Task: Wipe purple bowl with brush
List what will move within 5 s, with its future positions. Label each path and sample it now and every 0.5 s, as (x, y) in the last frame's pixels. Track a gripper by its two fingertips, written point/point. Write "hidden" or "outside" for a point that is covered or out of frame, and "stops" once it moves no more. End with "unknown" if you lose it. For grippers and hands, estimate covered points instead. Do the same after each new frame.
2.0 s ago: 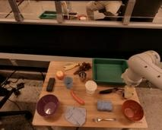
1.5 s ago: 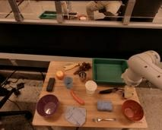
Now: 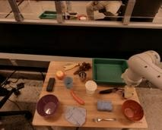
robot's right gripper: (126, 95)/(122, 76) (127, 95)/(122, 76) (126, 94)/(122, 77) (123, 94)/(119, 77) (121, 93)/(117, 77) (120, 92)/(117, 77) (121, 95)/(117, 79) (119, 99)/(115, 82) (114, 99)/(110, 83) (113, 98)/(109, 82) (112, 99)/(108, 83)

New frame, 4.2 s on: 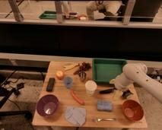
robot's right gripper: (114, 98)/(110, 82) (113, 99)/(109, 83) (112, 99)/(108, 84) (113, 99)/(109, 84) (112, 100)/(108, 84) (111, 99)/(107, 84) (110, 97)/(107, 86) (110, 98)/(107, 87) (109, 99)/(106, 88) (108, 97)/(106, 90) (107, 94)/(107, 93)

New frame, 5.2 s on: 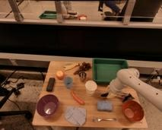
black-handled dish brush: (118, 96) (119, 96) (119, 94) (119, 93) (119, 93) (120, 94) (122, 94) (121, 93) (117, 94) (105, 97) (96, 97)
robot's right gripper: (107, 93)/(107, 92) (108, 93)/(108, 92) (109, 91)/(108, 90) (110, 88)/(110, 87) (113, 87)/(112, 86) (118, 88)/(117, 87) (123, 87)/(122, 86) (125, 85)/(125, 84) (121, 89)/(121, 88) (106, 93)/(106, 92) (97, 92)/(96, 91)

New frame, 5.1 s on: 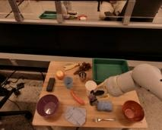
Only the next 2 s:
black-handled dish brush: (95, 97) (95, 97) (94, 97) (89, 97) (81, 98)
robot's right gripper: (96, 92)/(96, 91) (94, 93)/(93, 92) (94, 93)/(93, 92) (92, 93)/(91, 92) (71, 95)/(70, 94)

